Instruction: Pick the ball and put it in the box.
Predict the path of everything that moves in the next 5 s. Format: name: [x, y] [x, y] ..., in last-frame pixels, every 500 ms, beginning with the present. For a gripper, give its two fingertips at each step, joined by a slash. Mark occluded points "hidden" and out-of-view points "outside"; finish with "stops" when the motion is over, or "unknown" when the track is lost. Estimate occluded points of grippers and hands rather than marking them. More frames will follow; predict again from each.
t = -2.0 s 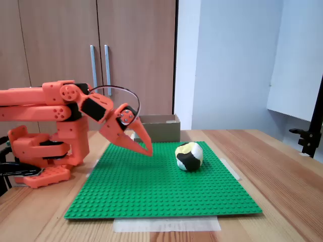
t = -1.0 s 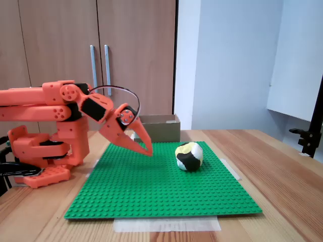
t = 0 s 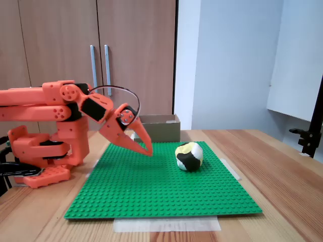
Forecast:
gripper: [147, 167]/[147, 167] [147, 167]/[147, 167] [147, 167]/[147, 167] [147, 167]/[147, 167] [147, 167]/[147, 167] [147, 167]/[147, 167] [147, 166]/[147, 166] [150, 159]/[150, 159] [152, 152]/[152, 152] [160, 144]/[160, 144] [170, 139]/[170, 139]

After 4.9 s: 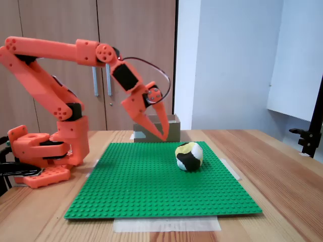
black, white and yellow ball: [189, 156] [189, 156] [189, 156] [189, 156] [189, 156] [189, 156] [189, 157] [189, 157] [189, 158] [187, 156] [183, 152]
gripper: [168, 140]/[168, 140] [175, 139]/[175, 139] [183, 139]/[183, 139] [188, 142]/[188, 142] [184, 146]/[202, 143] [178, 150]/[204, 148] [179, 154]/[202, 151] [179, 158]/[197, 156] [181, 161]/[196, 159] [181, 160]/[185, 159] [183, 151]/[185, 150]

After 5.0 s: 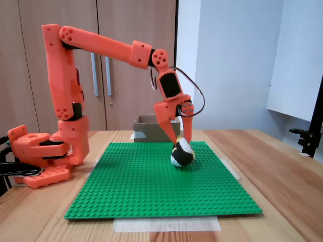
black, white and yellow ball: [183, 152] [181, 141] [177, 117] [168, 98] [158, 92] [156, 95] [158, 99] [157, 105] [157, 114] [157, 122] [157, 128]
gripper: [183, 151]/[185, 150] [182, 140]/[184, 139] [177, 113]/[179, 112] [168, 94]/[169, 93] [156, 90]/[158, 89] [156, 91]/[157, 90] [156, 96]/[157, 95] [157, 102]/[158, 101] [156, 105]/[157, 104] [155, 107]/[157, 106] [156, 106]/[161, 102]

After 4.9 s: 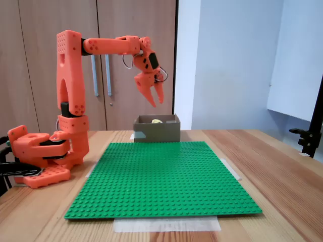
gripper: [155, 107]/[161, 103] [157, 98]/[161, 95] [162, 89]/[162, 89] [171, 84]/[171, 84] [176, 90]/[176, 90] [166, 103]/[166, 103] [158, 125]/[158, 125] [155, 144]/[155, 144] [153, 154]/[153, 154] [152, 161]/[152, 161] [150, 163]/[150, 163]

